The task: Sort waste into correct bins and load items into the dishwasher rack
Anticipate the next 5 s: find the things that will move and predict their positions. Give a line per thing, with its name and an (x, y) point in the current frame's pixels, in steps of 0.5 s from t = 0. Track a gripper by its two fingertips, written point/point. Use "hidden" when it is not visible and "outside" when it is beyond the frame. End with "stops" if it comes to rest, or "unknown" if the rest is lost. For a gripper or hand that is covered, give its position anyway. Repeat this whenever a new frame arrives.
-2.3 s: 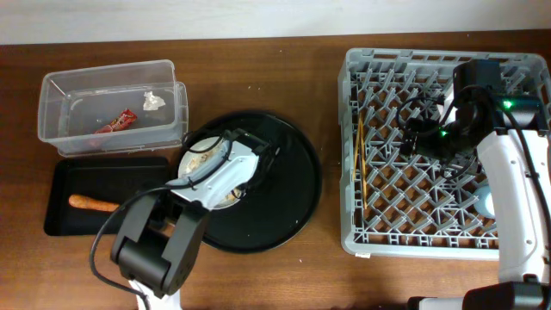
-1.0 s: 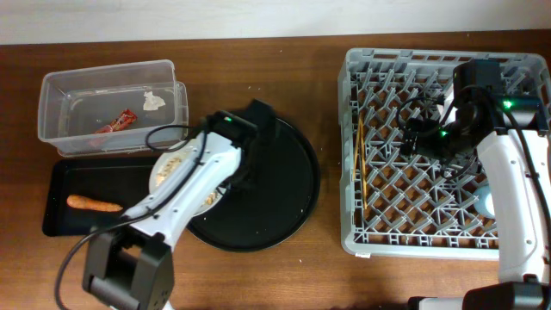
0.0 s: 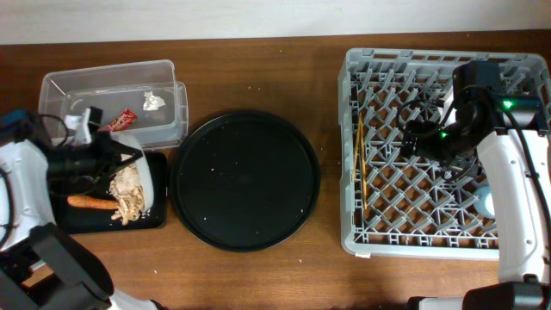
grey plate: (133, 171) (123, 164) (121, 164) (170, 162) (255, 174) (260, 177) (255, 182) (349, 125) (403, 104) (410, 107) (414, 104)
robot's left gripper: (145, 154)/(145, 154) (119, 145)/(119, 145) (117, 145)/(117, 145) (178, 147)/(178, 147) (288, 185)/(288, 185) (196, 148)/(214, 148) (164, 151)/(183, 146) (164, 151)/(183, 146) (164, 151)/(183, 146) (160, 151)/(187, 144) (152, 174)/(196, 166)
robot's right gripper: (402, 150)/(447, 163) (402, 150)/(447, 163) (402, 150)/(447, 163) (402, 151)/(448, 163) (403, 151)/(448, 163) (330, 143)/(373, 137) (284, 182)/(293, 180) (395, 97)/(396, 97) (455, 107)/(455, 107) (410, 109)/(446, 119) (415, 150)/(454, 163)

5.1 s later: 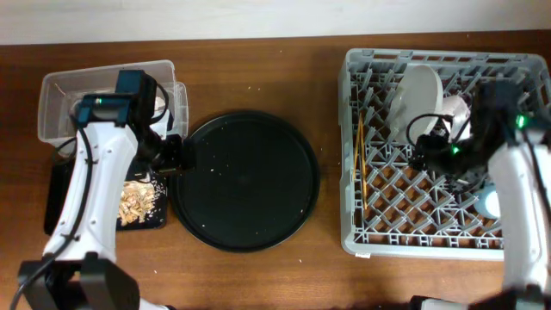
robot's left gripper: (150, 176)/(195, 169) (131, 187)/(181, 182) (130, 187)/(180, 183) (131, 188)/(181, 183) (131, 188)/(181, 183) (131, 188)/(181, 183) (131, 188)/(181, 183) (131, 188)/(181, 183) (129, 199)/(179, 195) (140, 192)/(189, 194) (143, 195)/(191, 198)
robot's right gripper: (410, 161)/(449, 173) (419, 187)/(466, 196) (416, 186)/(463, 196) (415, 185)/(470, 182) (391, 189)/(439, 182) (387, 191)/(434, 182) stops

